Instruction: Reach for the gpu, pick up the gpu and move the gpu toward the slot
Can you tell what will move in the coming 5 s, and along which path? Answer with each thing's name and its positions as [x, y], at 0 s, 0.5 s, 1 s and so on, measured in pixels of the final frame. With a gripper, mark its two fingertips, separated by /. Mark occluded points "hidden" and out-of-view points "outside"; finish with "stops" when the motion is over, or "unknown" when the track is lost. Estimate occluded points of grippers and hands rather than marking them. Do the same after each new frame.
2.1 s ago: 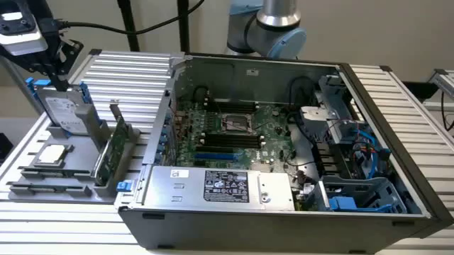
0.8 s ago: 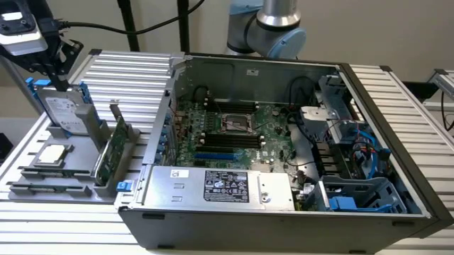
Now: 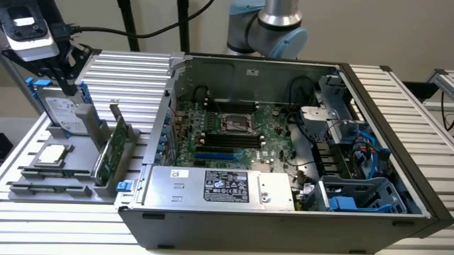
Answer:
black two-finger gripper: [68, 95]/[74, 94] [74, 100]/[80, 100] [79, 105]/[85, 105] [82, 108]/[88, 107] [85, 111]/[91, 110] [87, 113]/[92, 112] [87, 113]/[92, 112] [84, 113]/[95, 112] [79, 112]/[100, 112] [78, 114]/[102, 114] [80, 117]/[103, 118]

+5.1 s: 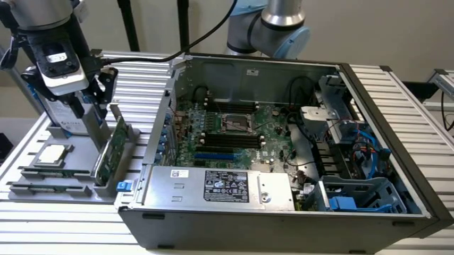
black two-finger gripper: [80, 118]/[103, 118] [82, 121]/[104, 122] [83, 125]/[105, 126] [84, 129]/[106, 129] [86, 132]/[108, 133] [87, 136]/[109, 136] [89, 139]/[110, 139] [90, 142]/[111, 142] [91, 145]/[112, 145] [92, 148]/[114, 148] [93, 149]/[114, 149]

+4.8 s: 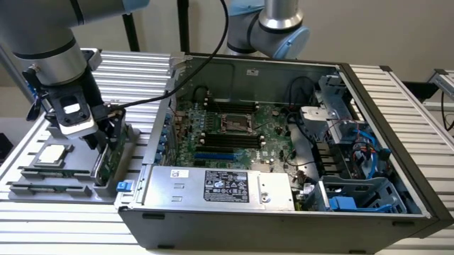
black two-finger gripper: [93, 149]/[114, 149] [93, 149]/[115, 149] [94, 150]/[115, 150] [95, 150]/[116, 150] [96, 150]/[115, 150] [97, 151]/[115, 150] [98, 151]/[114, 150] [100, 151]/[113, 150] stops

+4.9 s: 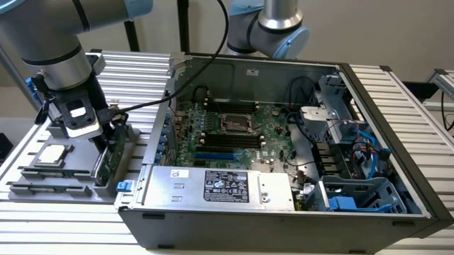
green graphics card: [111, 151] [111, 151] [111, 151] [110, 149] [109, 148] [107, 144] [105, 140] [102, 134] [98, 127] [98, 119] [99, 111]
black two-finger gripper: [102, 152]/[112, 150] [102, 152]/[112, 150] [102, 151]/[112, 150] [101, 150]/[112, 149] [101, 148]/[111, 147] [99, 144]/[109, 144] [96, 140]/[107, 139] [93, 133]/[104, 132] [90, 125]/[101, 124] [89, 116]/[101, 115] [90, 106]/[102, 106]

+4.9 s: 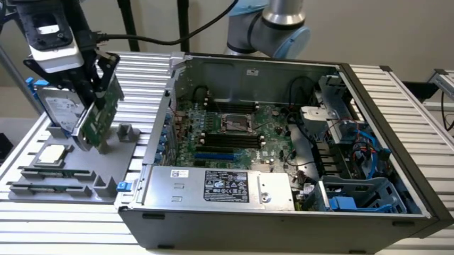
green graphics card: [98, 113] [105, 104] [111, 96] [118, 87] [129, 81] [144, 80] [158, 80] [172, 81] [187, 82] [201, 83] [216, 85]
black two-finger gripper: [89, 108]/[101, 108] [96, 98]/[108, 97] [102, 87]/[116, 87] [109, 76]/[123, 76] [121, 68]/[135, 70] [136, 67]/[150, 68] [152, 67]/[166, 68] [167, 67]/[181, 69] [182, 68]/[195, 70] [197, 69]/[210, 71] [211, 71]/[225, 73]

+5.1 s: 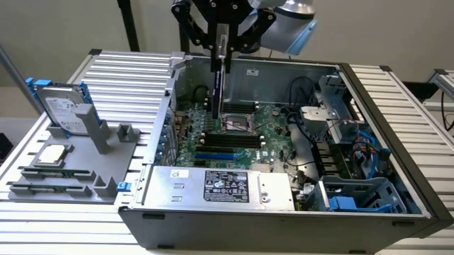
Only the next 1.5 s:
green graphics card: [219, 86] [233, 88] [243, 91] [251, 94]
black two-finger gripper: [214, 72]/[228, 73] [228, 75]/[241, 76] [239, 77]/[251, 78] [246, 79]/[259, 80]

